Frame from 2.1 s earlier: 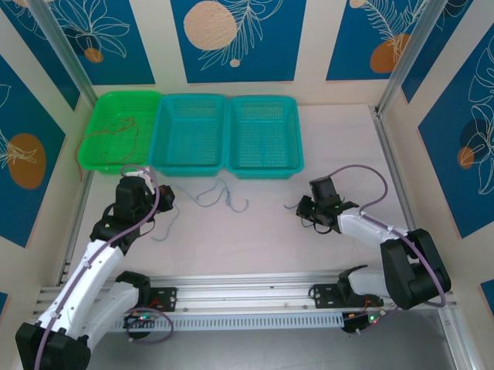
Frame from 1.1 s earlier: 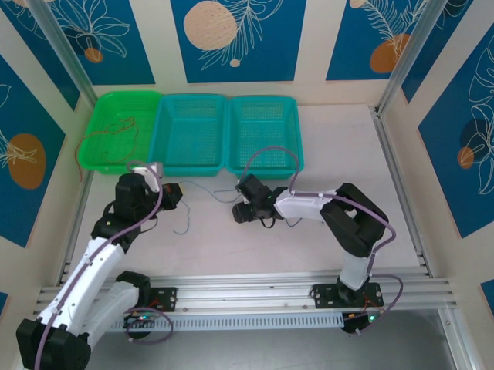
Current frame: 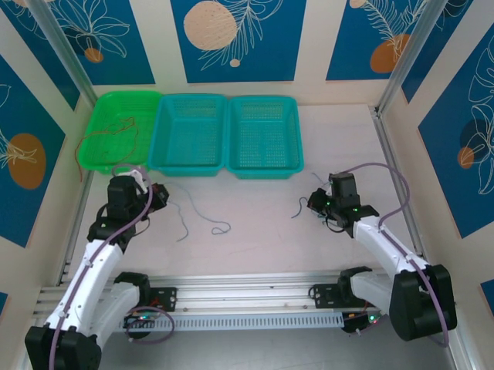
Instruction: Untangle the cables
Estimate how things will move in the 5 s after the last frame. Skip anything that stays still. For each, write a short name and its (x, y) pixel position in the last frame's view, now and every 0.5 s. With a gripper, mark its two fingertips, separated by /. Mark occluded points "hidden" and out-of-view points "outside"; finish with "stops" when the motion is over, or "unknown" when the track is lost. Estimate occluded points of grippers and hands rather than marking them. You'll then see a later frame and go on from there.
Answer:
long blue cable: (193, 211) (194, 178) (194, 144) stops
short blue cable: (323, 193) (316, 191) (310, 189) (278, 176) (240, 161) (201, 145) stops
dark teal cable: (313, 207) (313, 207) (313, 207) (313, 207) (313, 207) (313, 207) (313, 207) (314, 208) (315, 209) (302, 198) (247, 148)
robot's left gripper: (164, 189)/(164, 189) (169, 101)/(169, 101) (181, 88)/(183, 88) (169, 111)/(190, 106) (179, 161)/(199, 162) (216, 180)/(235, 185) (287, 216)/(304, 226) (295, 205)/(309, 215) (298, 215)/(300, 216) (292, 207)/(292, 207) (239, 141)/(239, 141)
robot's right gripper: (312, 198)/(312, 199) (301, 202)/(301, 202) (300, 198)/(301, 198) (269, 176)/(269, 176) (211, 134)/(213, 134) (240, 137)/(252, 137) (317, 177)/(332, 183) (330, 190)/(346, 199) (329, 190)/(345, 199) (326, 187)/(341, 195) (304, 183)/(315, 184)

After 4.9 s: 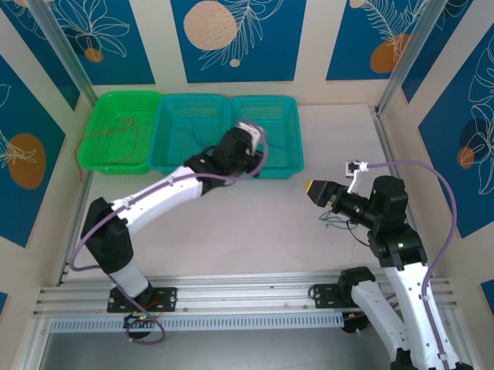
dark teal cable: (261, 150) (191, 140) (190, 143) stops
long green cable: (336, 213) (336, 213) (336, 213) (333, 213) (318, 213) (306, 214) (306, 216) (306, 214) (294, 216) (282, 218) (272, 219)
short green cable: (333, 218) (333, 218) (333, 218) (330, 218) (315, 219) (303, 220) (303, 221) (308, 220) (294, 221) (281, 222) (270, 223)
robot's left gripper: (260, 156)/(260, 156) (187, 134)/(188, 134) (191, 128)/(206, 124) (257, 181)/(270, 189) (259, 187)/(273, 196) (248, 190)/(264, 196) (248, 205)/(265, 208) (280, 203)/(295, 209) (285, 204)/(285, 204) (260, 210)/(260, 210) (249, 215)/(249, 215)
robot's right gripper: (307, 183)/(318, 185) (301, 183)/(313, 186) (314, 186)/(330, 198) (335, 197)/(348, 215) (325, 213)/(325, 213) (285, 223)/(285, 223) (283, 202)/(293, 205) (311, 203)/(328, 213) (309, 216)/(326, 229) (326, 225)/(327, 226) (286, 202)/(300, 210)

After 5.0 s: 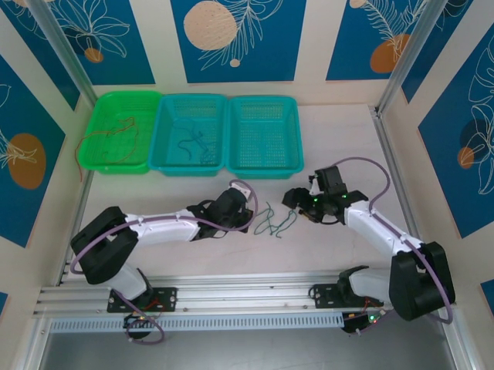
long green cable: (272, 219) (272, 219) (267, 211) (267, 216) (266, 220) (266, 216) (264, 201) (271, 141) (277, 134) (279, 131) (279, 131)
short green cable: (270, 223) (270, 223) (255, 204) (255, 215) (255, 224) stops
robot's left gripper: (249, 215)/(249, 215) (250, 214)/(250, 214) (209, 214)/(209, 214) (208, 219)/(208, 219) (215, 219)/(215, 219) (201, 212)/(201, 212) (205, 171)/(205, 171) (219, 101)/(219, 101) (222, 103)/(222, 103) (212, 109)/(235, 112) (227, 145)/(251, 155)
robot's right gripper: (285, 202)/(299, 211) (292, 208)/(296, 209) (330, 201)/(331, 202) (321, 201)/(324, 204) (290, 189)/(308, 193) (327, 175)/(348, 192) (327, 175)/(343, 193) (348, 171)/(364, 191) (345, 176)/(360, 196) (340, 172)/(354, 191) (270, 178)/(294, 175)

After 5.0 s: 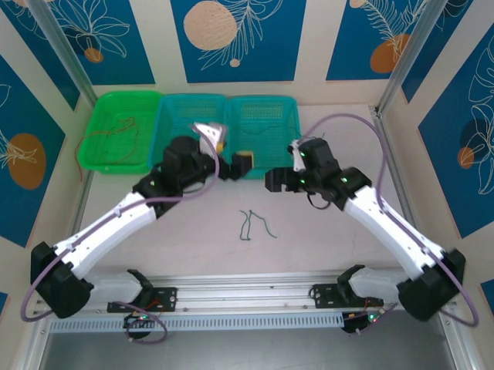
long green cable: (279, 131) (279, 131) (279, 131) (279, 121) (270, 117) (256, 132) (253, 137) stops
short green cable: (255, 224) (255, 224) (255, 224) (255, 224) (255, 224) (255, 224) (255, 224) (255, 224) (251, 216) (254, 174) (260, 131)
robot's left gripper: (226, 143)/(251, 153) (226, 194)/(244, 216) (231, 216)/(240, 244) (225, 208)/(235, 238) (218, 195)/(234, 223) (217, 194)/(235, 220) (214, 199)/(232, 224) (217, 226)/(233, 245) (218, 228)/(233, 248) (224, 199)/(241, 221) (207, 172)/(234, 185)
robot's right gripper: (270, 179)/(294, 177) (278, 139)/(299, 126) (274, 131)/(285, 121) (278, 126)/(279, 126) (266, 103)/(266, 103) (258, 137)/(267, 132) (266, 159)/(277, 156) (261, 216)/(272, 212) (260, 221)/(260, 221) (261, 179)/(262, 179) (268, 126)/(272, 127)

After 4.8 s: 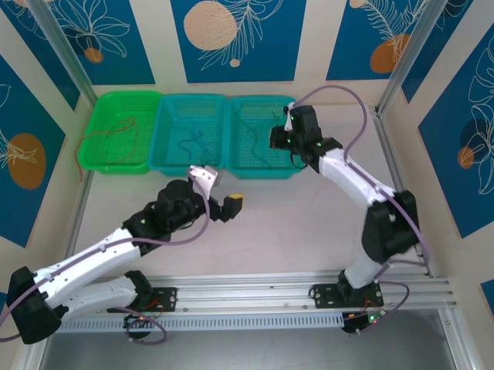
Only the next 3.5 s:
green basket: (120, 132) (120, 132) (120, 132) (120, 132) (120, 132) (119, 132) (114, 133) (110, 133)
blue-teal basket: (189, 134) (189, 134) (189, 134) (189, 134) (189, 134) (187, 134) (182, 135) (178, 136)
teal basket: (264, 136) (264, 136) (264, 136) (264, 136) (264, 136) (262, 137) (257, 143) (252, 147)
long green cable: (253, 137) (253, 137) (253, 137) (253, 137) (253, 137) (252, 137) (249, 144) (247, 149)
short green cable: (265, 129) (253, 135) (250, 136) (250, 136) (250, 136) (249, 136) (246, 141) (244, 146)
robot's left gripper: (217, 179)/(241, 195) (195, 174)/(225, 184) (158, 189)/(188, 196) (136, 187)/(164, 187) (146, 181)/(173, 182) stops
robot's right gripper: (273, 134)/(274, 134) (266, 127)/(278, 128) (313, 173)/(329, 175) (328, 171)/(353, 178) (318, 167)/(344, 169) (299, 164)/(323, 161) (315, 179)/(339, 178) (309, 173)/(333, 171)

